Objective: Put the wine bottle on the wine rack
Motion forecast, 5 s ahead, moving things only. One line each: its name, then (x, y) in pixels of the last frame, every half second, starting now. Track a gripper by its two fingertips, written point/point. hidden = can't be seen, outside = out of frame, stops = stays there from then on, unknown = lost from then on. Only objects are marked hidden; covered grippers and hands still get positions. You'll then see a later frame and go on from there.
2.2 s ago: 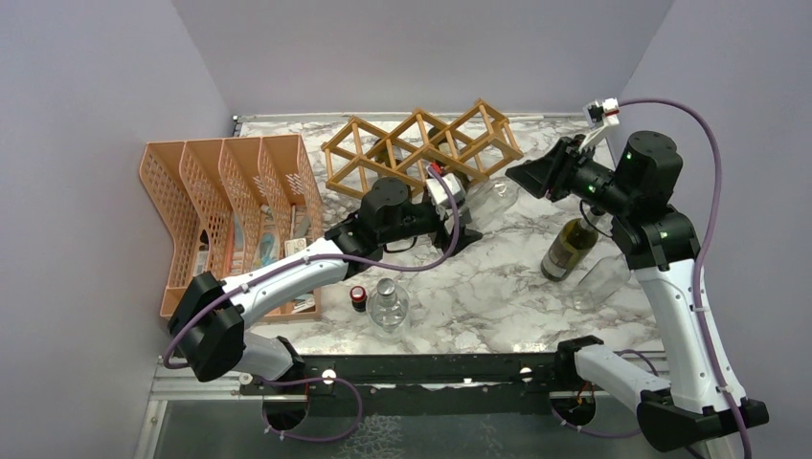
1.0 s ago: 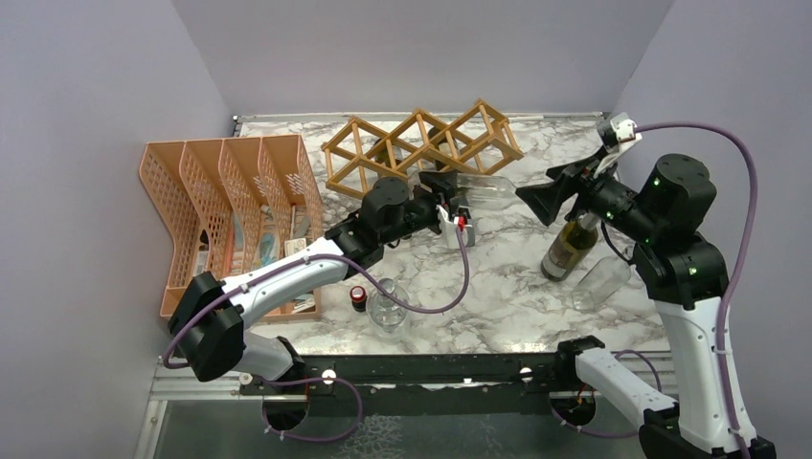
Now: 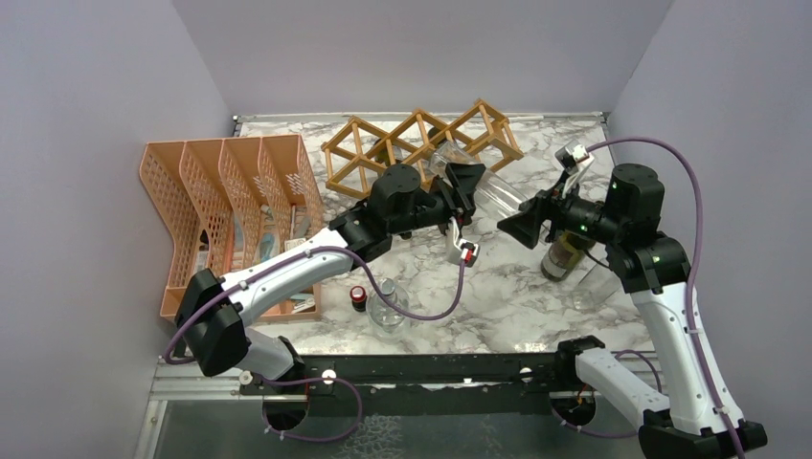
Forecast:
clear glass wine bottle: (482, 185) (484, 188) (486, 191) (488, 190) (500, 177) (473, 197) (461, 193) (449, 189) (437, 184) (425, 168) (420, 162)
robot's left gripper: (485, 169)/(477, 188) (490, 171)/(478, 188) (491, 178)/(477, 197) (493, 166)/(477, 200) (476, 136)/(480, 180) (402, 115)/(447, 143) (341, 163)/(388, 176) (342, 172)/(388, 185) stops
robot's right gripper: (498, 223)/(517, 207) (499, 225)/(517, 210) (495, 227)/(509, 214) (498, 223)/(515, 213) (503, 212)/(522, 206) (479, 225)/(495, 221) (450, 238)/(469, 232) (445, 224)/(465, 221) (432, 207)/(451, 209) (420, 183)/(439, 187) (411, 174)/(429, 179)

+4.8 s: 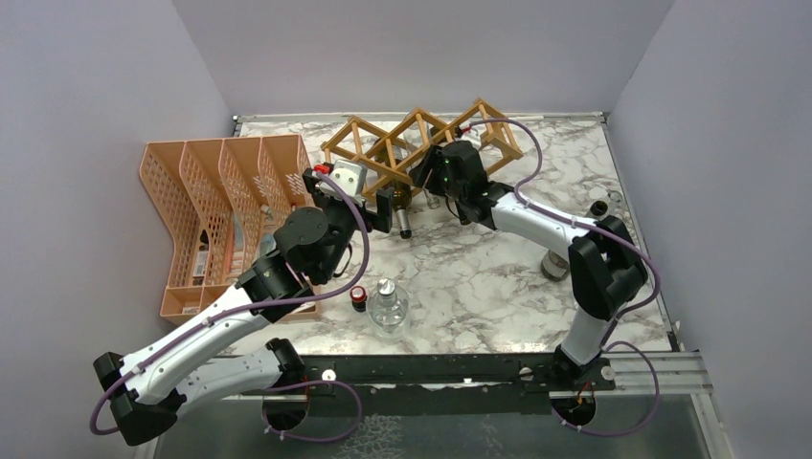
green wine bottle with brown label: (572, 245) (572, 245) (572, 245) (572, 245) (572, 245) (572, 245) (565, 245) (526, 247) (501, 244) (491, 235) (484, 233)
robot's left gripper: (347, 174)/(392, 188) (348, 174)/(393, 189) (348, 174)/(393, 189) (346, 174)/(392, 188) (352, 175)/(397, 191) (360, 177)/(404, 194) (365, 179)/(408, 196) (407, 187)/(442, 213) (463, 211)/(482, 248) (478, 222)/(490, 260) (476, 224)/(487, 262)
robot's right gripper: (411, 173)/(430, 179) (411, 176)/(430, 181) (410, 172)/(437, 177) (453, 156)/(485, 159) (543, 171)/(580, 180) (583, 187)/(619, 199) (589, 203)/(602, 207) (543, 198)/(556, 199) (517, 193)/(528, 191) (507, 185)/(517, 181) (499, 191)/(508, 185)

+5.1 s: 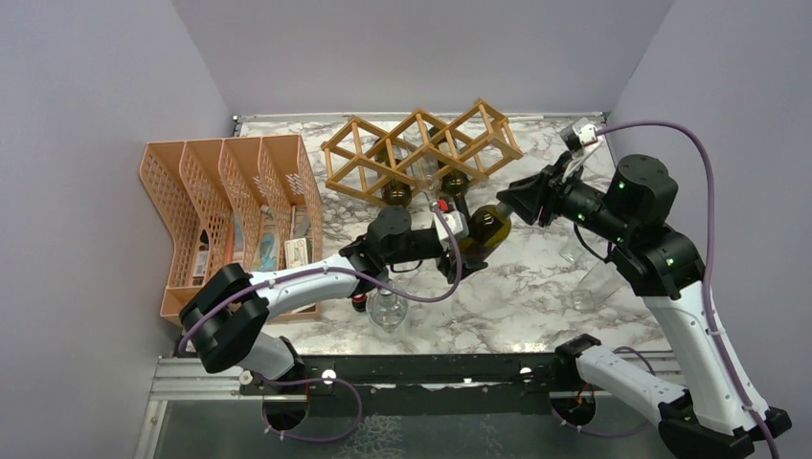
green wine bottle with brown label: (483, 233) (481, 228) (480, 216) (478, 204) (477, 191) (474, 192) (472, 193) (476, 188) (514, 174) (514, 196) (509, 205)
robot's left gripper: (476, 224)/(487, 262) (476, 219)/(486, 253) (471, 209)/(481, 245) (476, 188)/(482, 224) (477, 162)/(471, 190) (482, 167)/(466, 189) (483, 169)/(466, 188) (484, 162)/(467, 185) (481, 133)/(478, 169) (444, 63)/(487, 100) (391, 142)/(433, 164)
robot's right gripper: (499, 192)/(507, 185) (500, 192)/(507, 183) (505, 197)/(526, 177) (531, 188)/(557, 171) (526, 216)/(552, 201) (497, 246)/(518, 235) (487, 244)/(500, 237) (490, 242)/(498, 238) (513, 227)/(524, 225) (515, 248)/(525, 247) (508, 259)/(519, 258)

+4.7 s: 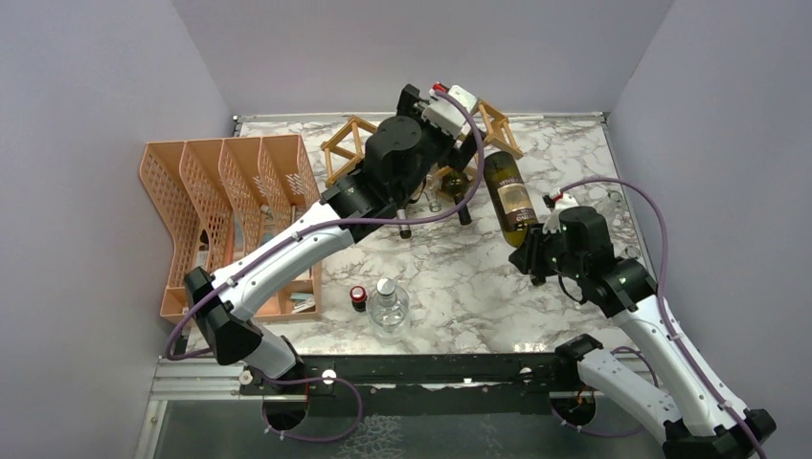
green wine bottle with brown label: (513, 205) (507, 205) (501, 204) (497, 192) (491, 178) (486, 166) (482, 155) stops
robot's left gripper: (429, 101)/(471, 128) (358, 149)/(405, 168) (354, 169)/(398, 188) (353, 170)/(397, 188) (358, 176)/(401, 196) (363, 178)/(405, 199) stops
robot's right gripper: (513, 255)/(523, 255) (506, 257)/(516, 257) (501, 248)/(512, 248) (497, 241)/(508, 241) (490, 223)/(500, 222) (485, 203)/(496, 201) (483, 193)/(493, 190) (478, 187)/(497, 182) (483, 166)/(509, 161) (570, 163)/(602, 168) (605, 184)/(638, 196)

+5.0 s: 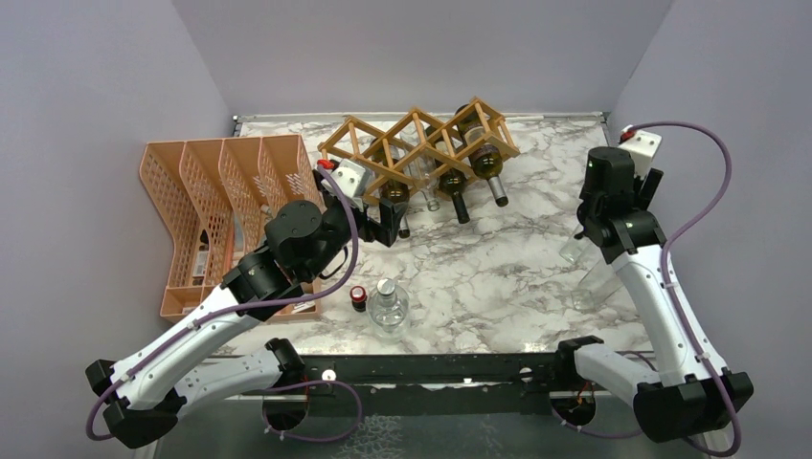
clear glass wine bottle: (590, 232) (590, 232) (584, 232) (553, 232) (524, 234) (497, 240) (473, 246) (472, 241) (473, 232) (481, 211) (487, 195)
robot's left gripper: (365, 181)/(406, 203) (366, 181)/(407, 203) (368, 182)/(408, 204) (378, 183)/(418, 207) (424, 200)/(454, 226) (455, 221)/(477, 251) (461, 235)/(478, 267) (464, 237)/(478, 265) (466, 236)/(477, 259) (464, 202)/(472, 230) (477, 171)/(475, 196)
robot's right gripper: (605, 184)/(638, 196) (595, 197)/(619, 206) (606, 194)/(622, 203) (593, 193)/(606, 197) (539, 204)/(550, 206) (509, 208)/(516, 208) (503, 205)/(509, 205) (504, 202)/(509, 203) (506, 200)/(511, 201) (514, 201)/(533, 195) (530, 200)/(556, 186)

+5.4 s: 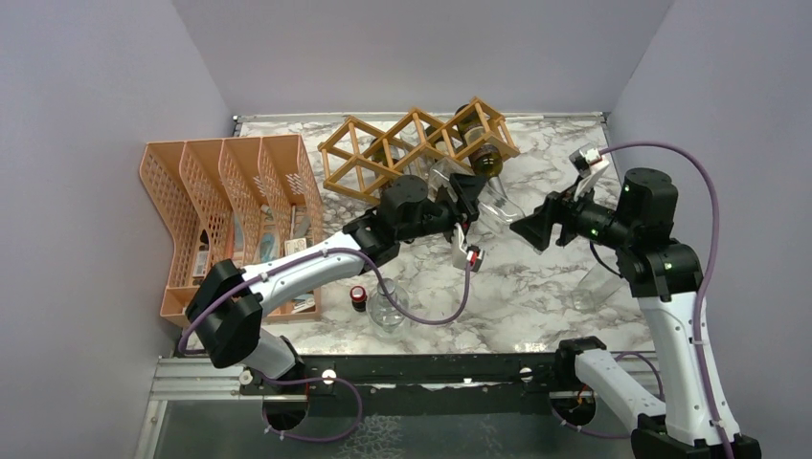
clear glass wine bottle: (483, 198) (487, 212) (490, 215) (492, 213) (494, 209) (482, 207) (447, 214) (413, 218) (388, 209) (371, 203) (363, 191)
robot's left gripper: (487, 179)/(480, 200) (493, 192)/(482, 211) (494, 193)/(482, 213) (495, 192)/(483, 213) (498, 181)/(482, 215) (479, 158)/(478, 198) (418, 114)/(458, 151) (379, 125)/(427, 149) (362, 134)/(411, 155) (352, 139)/(400, 160) (345, 143)/(394, 164)
robot's right gripper: (513, 223)/(534, 209) (504, 234)/(522, 220) (499, 238)/(516, 225) (495, 239)/(512, 226) (497, 236)/(511, 226) (498, 214)/(513, 208) (475, 213)/(489, 209) (410, 248)/(427, 241) (386, 230)/(404, 225) (374, 223)/(393, 223) (359, 205)/(377, 209)

